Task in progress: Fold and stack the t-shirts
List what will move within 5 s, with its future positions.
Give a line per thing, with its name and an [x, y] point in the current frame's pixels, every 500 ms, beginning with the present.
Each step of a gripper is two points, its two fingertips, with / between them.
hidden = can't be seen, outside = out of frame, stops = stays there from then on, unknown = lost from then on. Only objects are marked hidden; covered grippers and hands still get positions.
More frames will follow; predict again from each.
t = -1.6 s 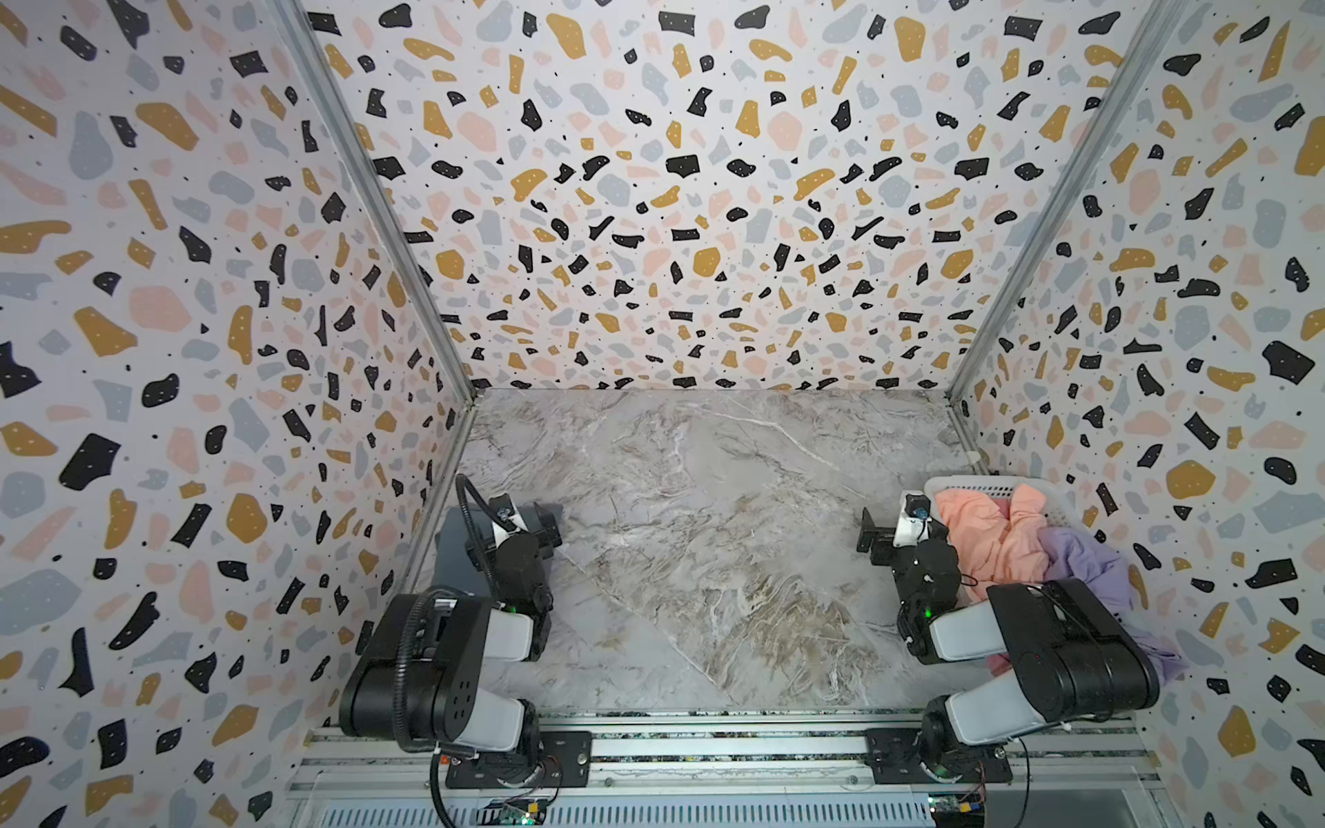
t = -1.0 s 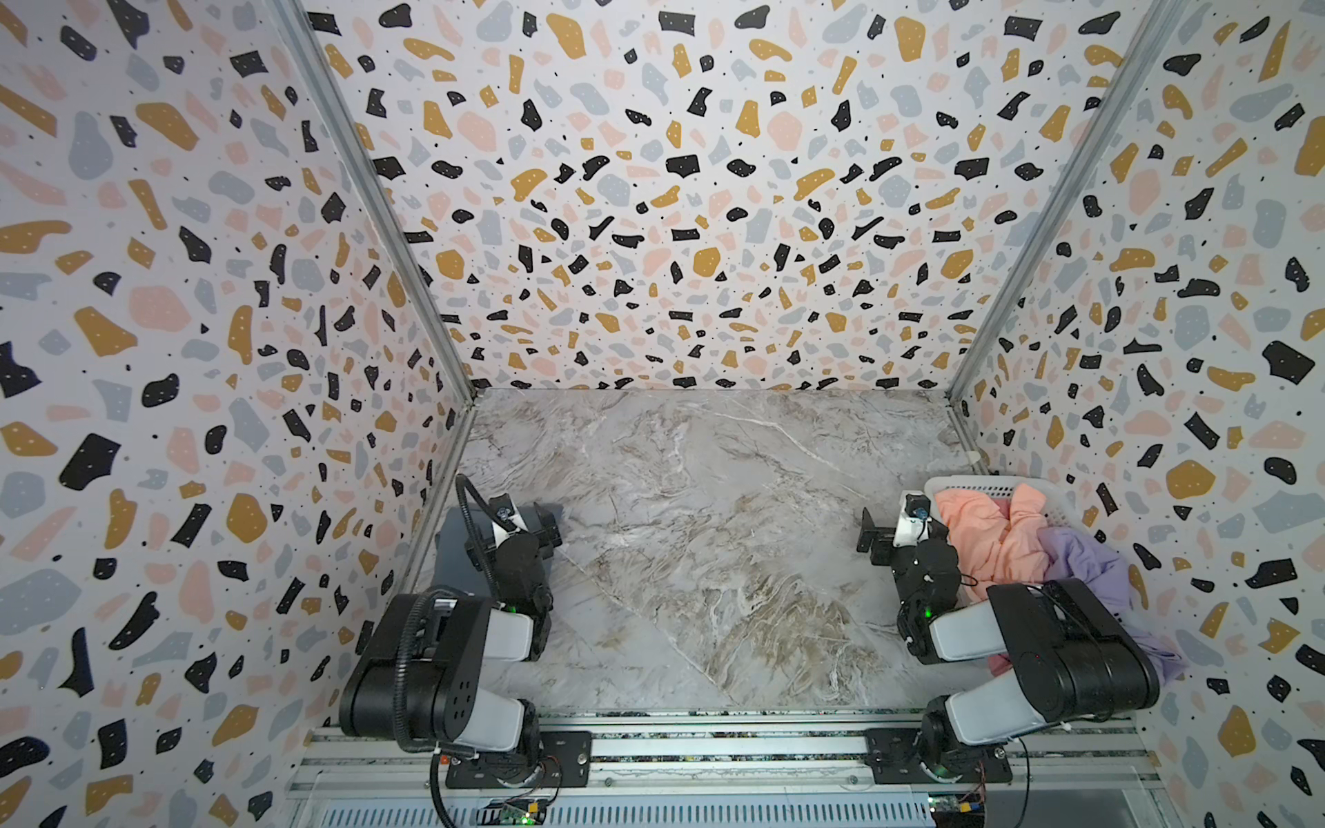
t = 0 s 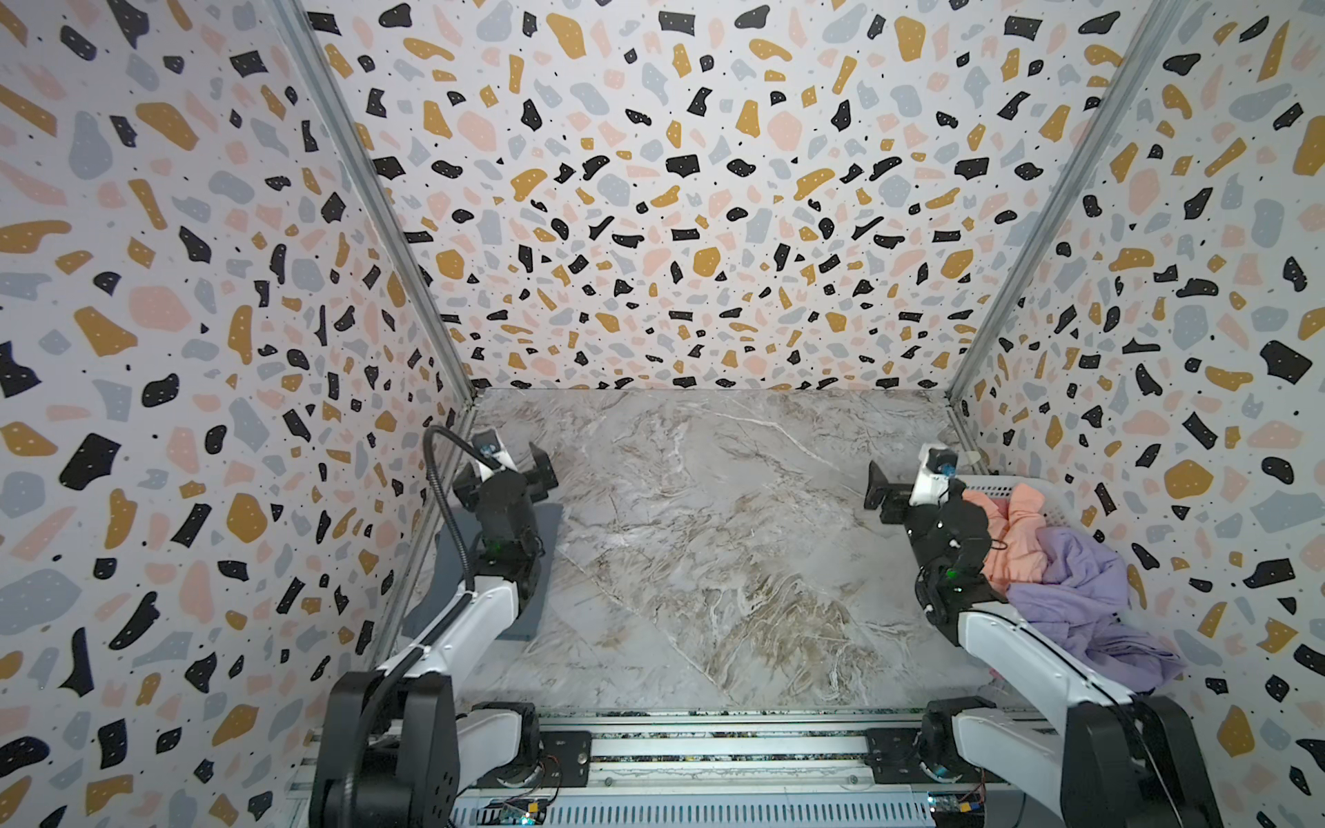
peach t-shirt with green print: [994, 559] [994, 559] [994, 559] [994, 565] [988, 519] [925, 400] [872, 327] [899, 388] [949, 484] [959, 517] [959, 517]
dark pink t-shirt: hidden hidden [990, 604] [990, 604] [971, 559] [878, 461] [796, 422] [836, 472] [925, 518] [965, 549] [965, 549]
lavender t-shirt: [1081, 609] [1081, 609] [1081, 609] [1081, 609] [1061, 585] [1027, 557] [1006, 542] stops
white laundry basket: [1014, 573] [1014, 573] [1014, 573] [1014, 573] [1002, 551] [993, 526] [990, 513] stops
robot's left gripper: [474, 460]/[530, 442] [602, 423]/[640, 401] [652, 397]/[695, 390] [665, 428]/[711, 431] [661, 438]/[707, 440] [669, 404]/[716, 406] [607, 368]/[656, 359] [614, 384]/[661, 374] [615, 391]/[661, 380] [620, 401]/[666, 391] [621, 405]/[667, 397]
robot's right gripper: [873, 464]/[925, 466] [812, 448]/[840, 447] [959, 439]/[1003, 472] [965, 520]/[1000, 546] [982, 527]/[983, 527] [979, 279]/[980, 279] [859, 309]/[859, 309] [1068, 253]/[1069, 253] [1028, 357]/[1040, 359] [953, 395]/[1001, 405] [915, 443]/[939, 450]

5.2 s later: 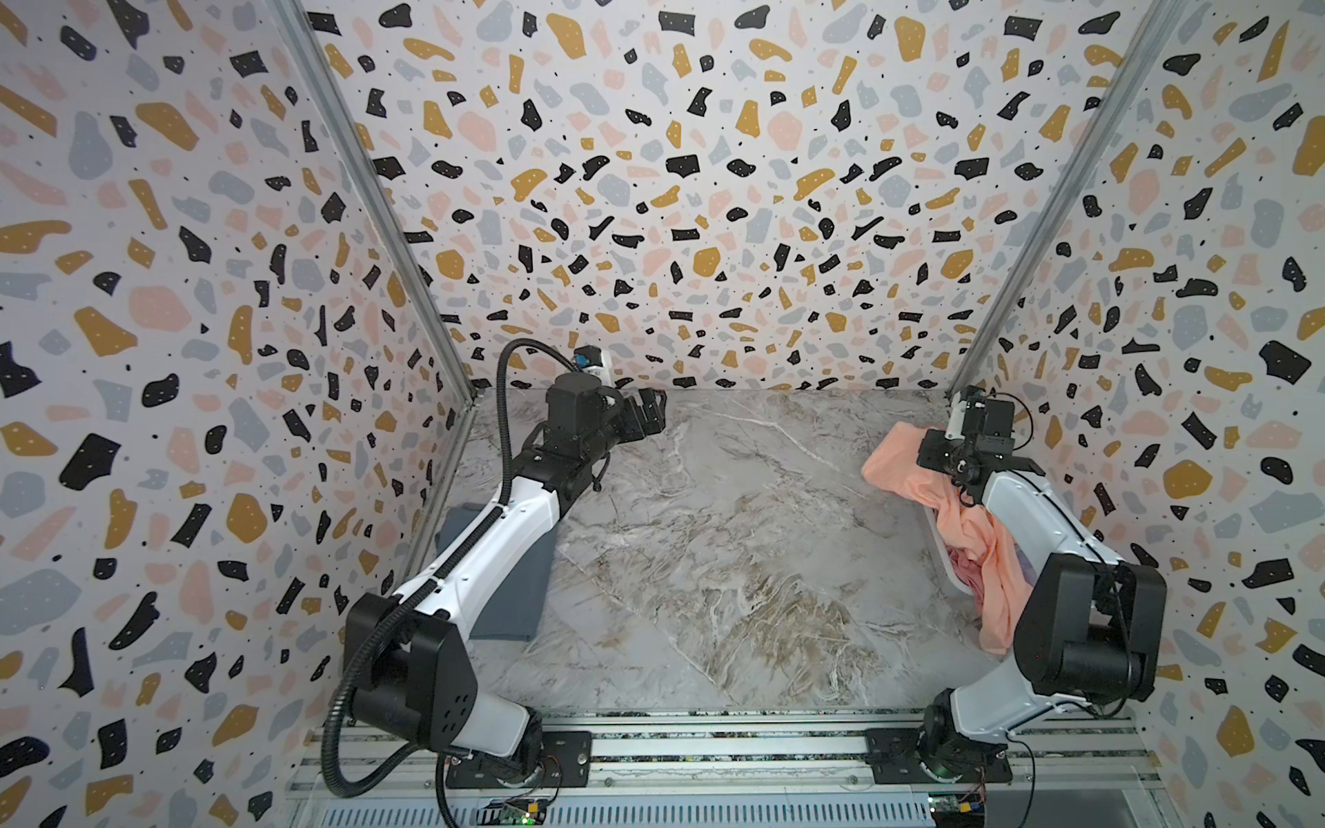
peach t-shirt with green print: [959, 517] [960, 512] [992, 467] [889, 374] [869, 397] [1006, 377] [1034, 449] [1010, 518] [1006, 528] [1003, 516] [985, 434]
dark pink t-shirt: [965, 549] [958, 538] [952, 481] [813, 375] [820, 404] [947, 367] [1039, 421] [1040, 472] [1023, 476] [1023, 480] [1023, 488]
robot's left gripper: [620, 405]/[665, 396] [623, 406]/[668, 397] [627, 407]/[671, 399] [638, 383]/[681, 376] [638, 383]/[682, 376] [638, 384]/[681, 376] [644, 389]/[685, 380] [648, 389]/[689, 380] [663, 405]/[702, 398] [659, 412]/[700, 407] [659, 401]/[701, 396]
robot's right gripper: [928, 442]/[934, 444] [945, 430]/[948, 431] [989, 367]/[992, 368] [953, 188]/[958, 187] [935, 240]/[938, 240] [1120, 210]/[1126, 210] [1149, 271]/[1196, 280] [1037, 386]/[1082, 406] [966, 542]/[1009, 576] [994, 555]/[998, 559] [1069, 319]/[1072, 321]

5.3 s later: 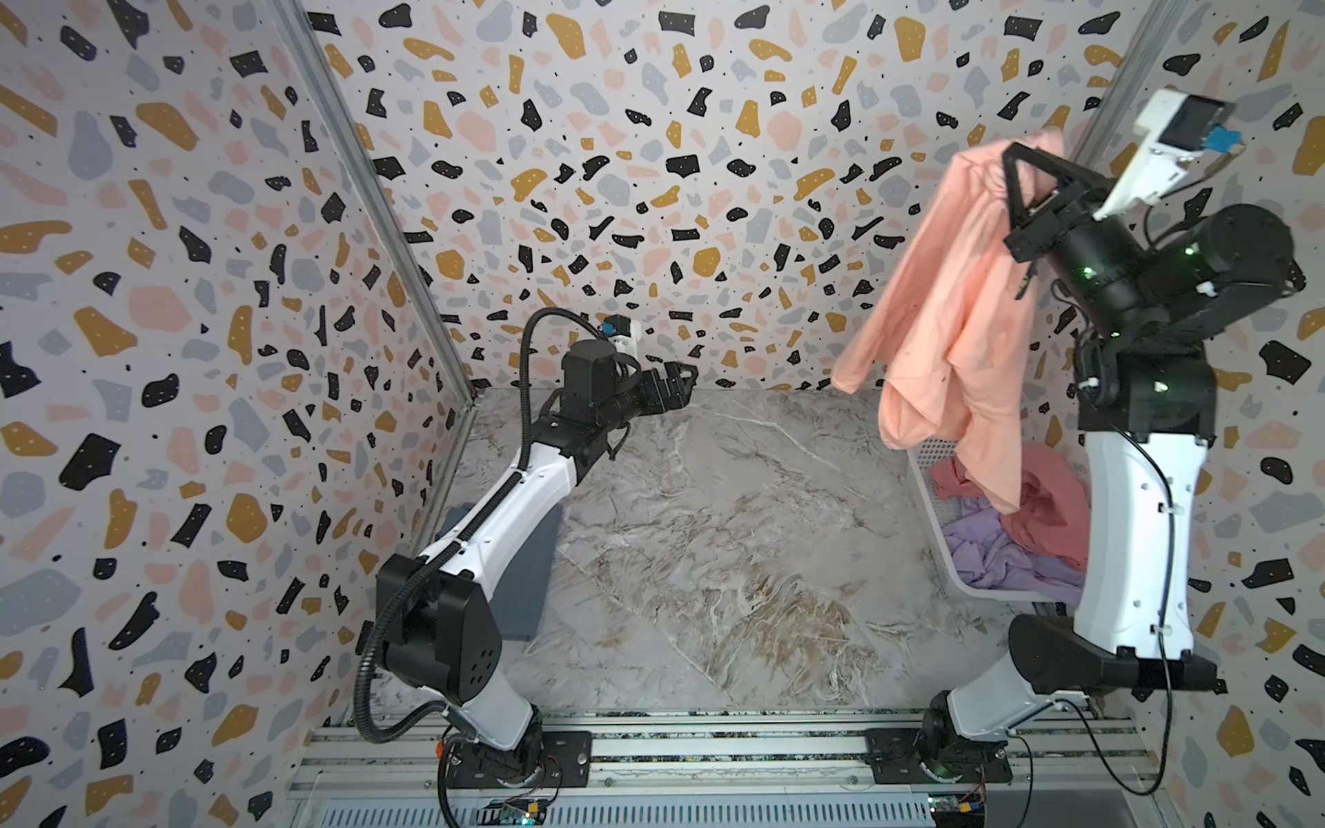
peach t-shirt with green print: [959, 317] [759, 402] [698, 493] [698, 493] [713, 466] [745, 407] [680, 457] [673, 492] stops
robot's left gripper: [653, 377]/[695, 372] [590, 354]/[640, 344] [633, 434]/[678, 429] [585, 443]/[626, 433] [607, 463]/[624, 458] [634, 362]/[635, 362] [534, 422]/[563, 400] [576, 449]/[609, 438] [606, 441]/[634, 435] [613, 452]/[626, 450] [617, 455]/[617, 455]
robot's right gripper: [998, 169]/[1000, 169] [803, 302]/[827, 296] [787, 439]/[820, 441] [754, 490]/[788, 492] [761, 495]/[768, 495] [803, 380]/[805, 380] [770, 506]/[797, 490] [790, 483]/[820, 479] [746, 502]/[774, 497] [740, 493]/[769, 487] [735, 497]/[763, 489]

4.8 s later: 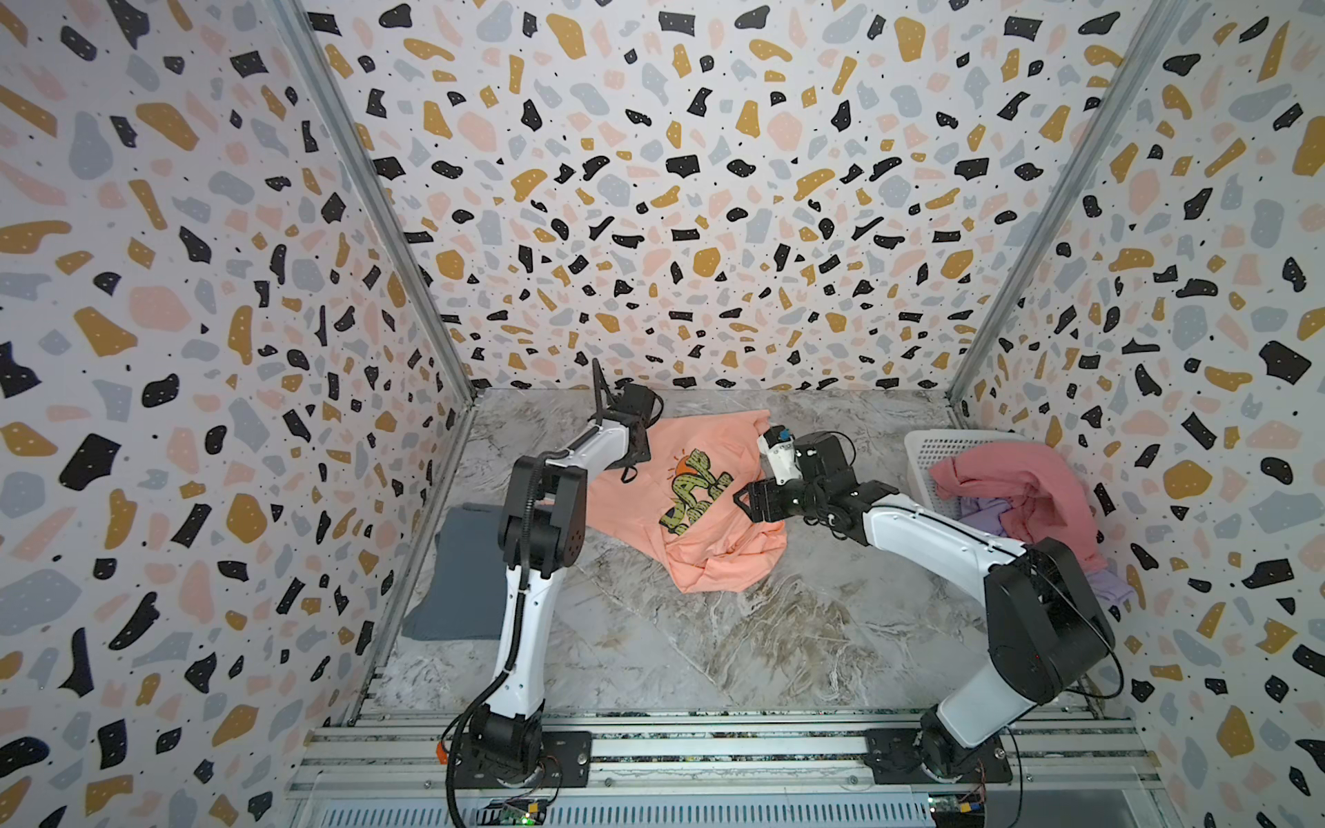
robot's left gripper: [620, 453]/[620, 453] [616, 430]/[626, 427] [617, 451]/[629, 449] [622, 449]/[622, 449] [612, 430]/[612, 430] [599, 472]/[607, 469] [603, 474]/[619, 466] [604, 475]/[621, 467] [615, 481]/[618, 480] [607, 465]/[607, 465] [537, 520]/[537, 520]
robot's right gripper: [735, 496]/[763, 489] [735, 497]/[763, 489] [739, 494]/[768, 486] [740, 493]/[769, 485] [734, 498]/[762, 490] [739, 492]/[764, 483] [746, 494]/[772, 487] [749, 488]/[776, 481] [749, 487]/[776, 480] [746, 488]/[773, 481] [693, 511]/[722, 503]

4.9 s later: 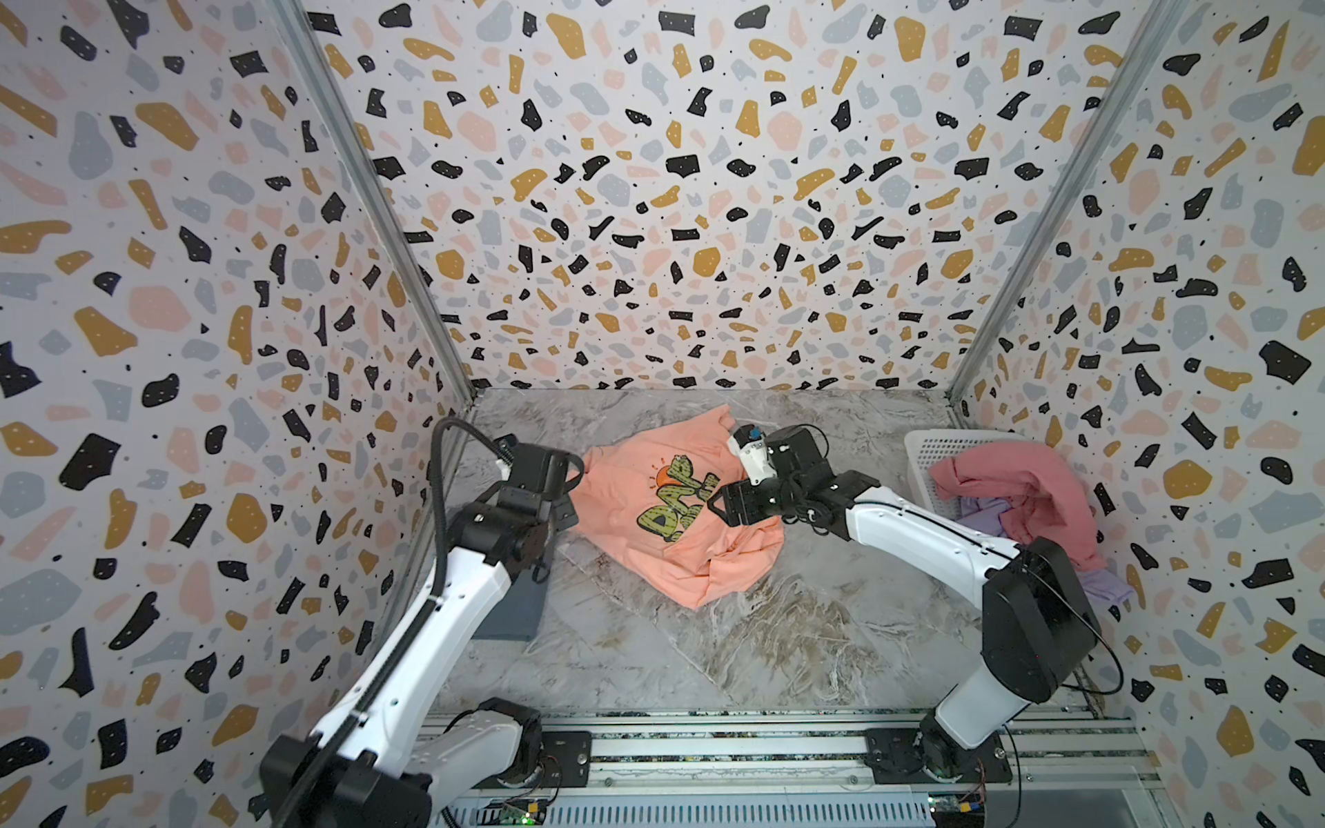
peach t-shirt with green print: [675, 507] [655, 516] [652, 517] [657, 517] [683, 514] [700, 511] [700, 511] [700, 511] [701, 508] [688, 464] [669, 428]
robot's left gripper: [544, 504]/[544, 504] [550, 571]/[550, 571] [557, 562]/[557, 562] [558, 558]/[558, 558] [559, 541]/[559, 541] [567, 525]/[567, 525] [574, 523]/[574, 523] [572, 519]/[572, 519] [574, 519]/[574, 519] [552, 437]/[552, 437] [422, 282]/[422, 282]
robot's right gripper: [709, 503]/[737, 494] [666, 568]/[697, 559] [653, 556]/[685, 550] [684, 544]/[686, 544] [849, 418]/[851, 418] [806, 441]/[838, 446] [716, 536]/[749, 538] [703, 561]/[738, 559] [754, 578]/[757, 578] [823, 443]/[825, 443] [910, 256]/[913, 255]

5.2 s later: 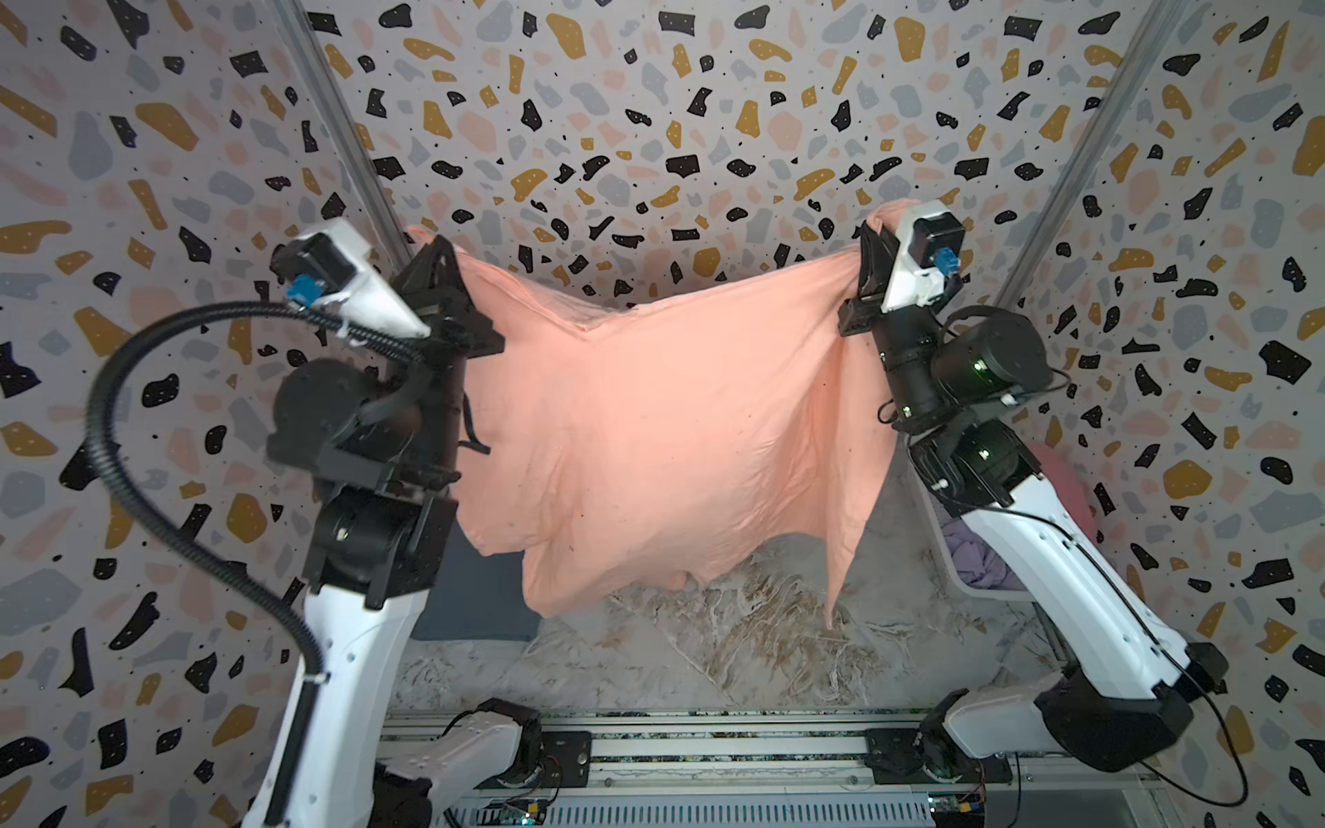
peach t-shirt with green print: [662, 422] [700, 360] [662, 350] [674, 398] [686, 445] [694, 474] [694, 474] [691, 477] [686, 485] [687, 489] [694, 507]
robot's left gripper: [468, 249]/[468, 249] [537, 200]/[537, 200] [490, 343]/[490, 343] [534, 473]/[564, 453] [561, 511]/[588, 495] [571, 525]/[589, 515] [582, 515]/[582, 515] [576, 506]/[607, 490] [608, 497]/[641, 485] [614, 506]/[646, 496] [622, 553]/[655, 545]
robot's right gripper: [876, 238]/[879, 237] [848, 226]/[850, 226] [861, 336]/[870, 333] [839, 452]/[871, 453] [798, 489]/[827, 495] [790, 514]/[818, 520] [786, 532]/[815, 537] [792, 524]/[821, 527] [780, 500]/[807, 505] [775, 490]/[801, 493] [802, 513]/[829, 516]

